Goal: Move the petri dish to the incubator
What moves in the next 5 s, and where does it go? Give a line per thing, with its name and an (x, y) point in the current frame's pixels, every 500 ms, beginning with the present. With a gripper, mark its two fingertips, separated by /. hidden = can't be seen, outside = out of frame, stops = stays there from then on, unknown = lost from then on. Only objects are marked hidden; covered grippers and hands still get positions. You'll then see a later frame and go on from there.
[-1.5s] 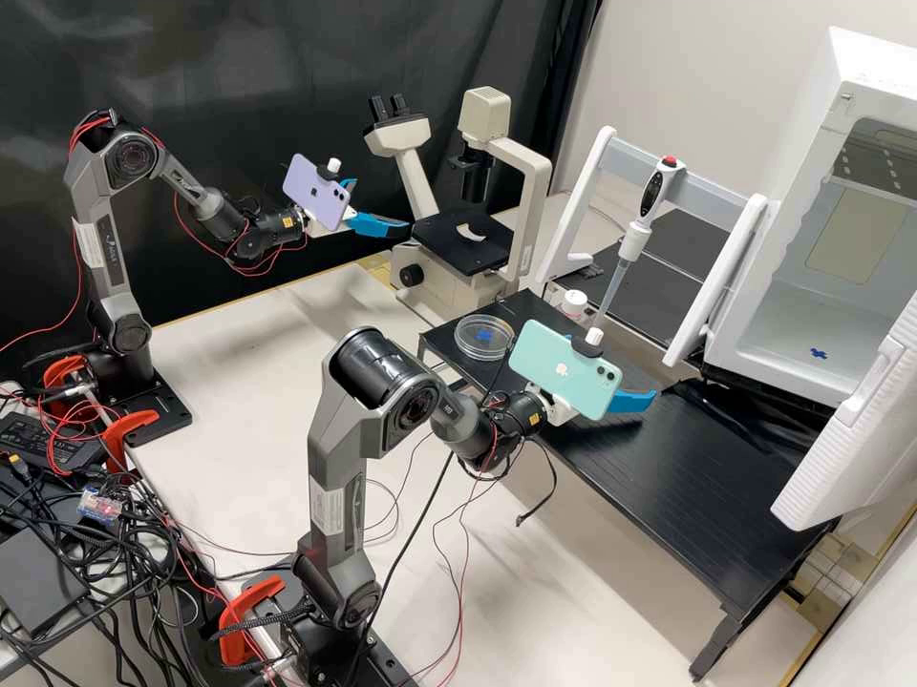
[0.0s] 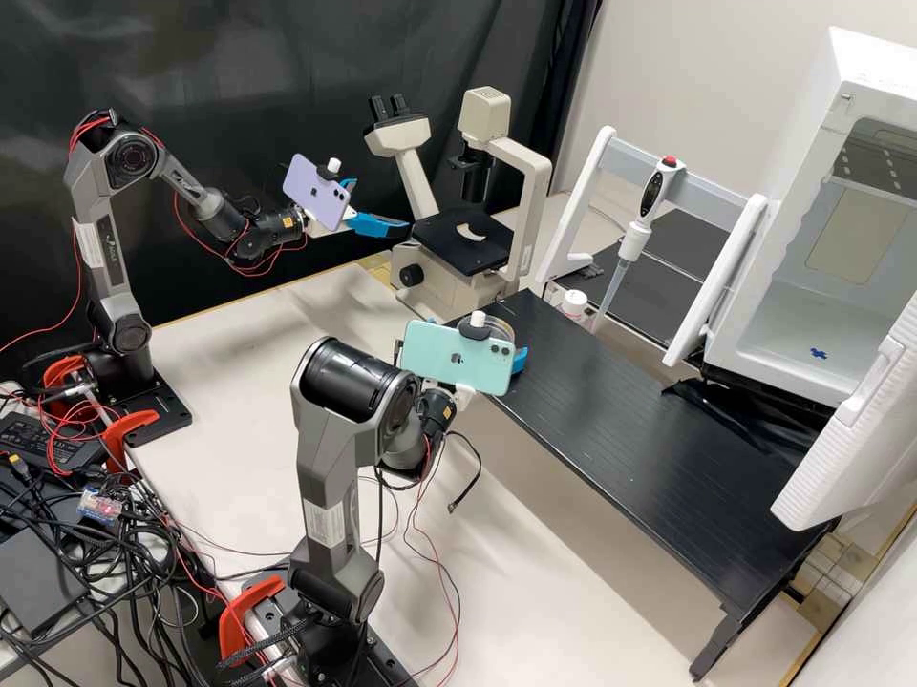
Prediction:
clear petri dish: (484, 336) (484, 336) (484, 336) (488, 335) (493, 336) (569, 352) (693, 378) (802, 379) (817, 361) hidden hidden
robot's right gripper: (522, 357)/(440, 330) (510, 354)/(457, 336) (513, 350)/(460, 332) (515, 352)/(463, 332) (516, 353)/(464, 332) (565, 367)/(512, 340) (716, 404)/(662, 360) (826, 407)/(772, 356) (851, 383)/(800, 336) (854, 386)/(805, 342) (851, 372)/(800, 333)

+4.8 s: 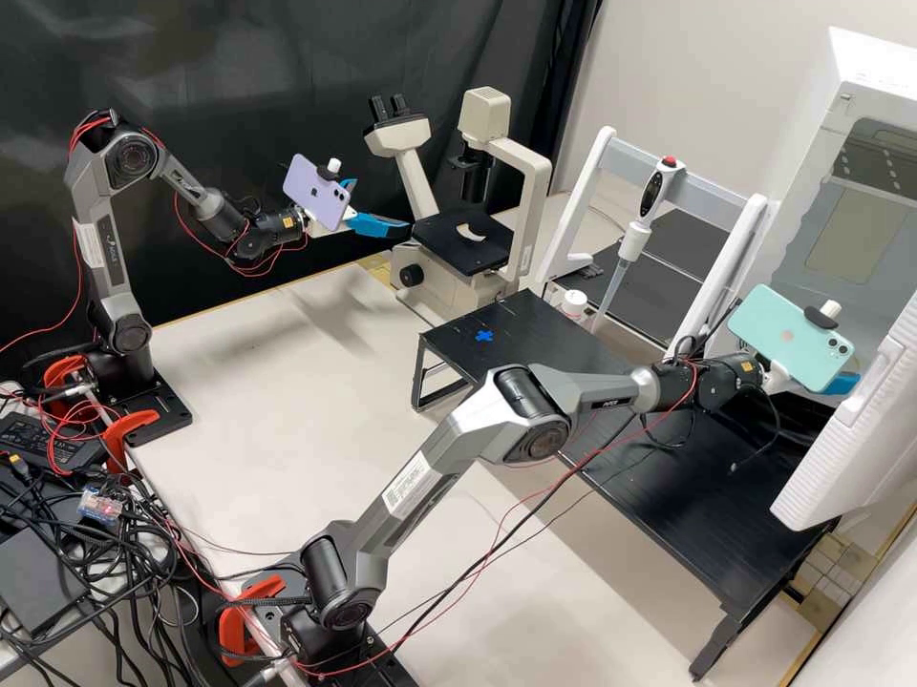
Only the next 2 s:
robot's right gripper: (854, 379)/(804, 337) (850, 372)/(800, 332) (867, 388)/(791, 329) (858, 391)/(781, 333) (872, 417)/(794, 347)

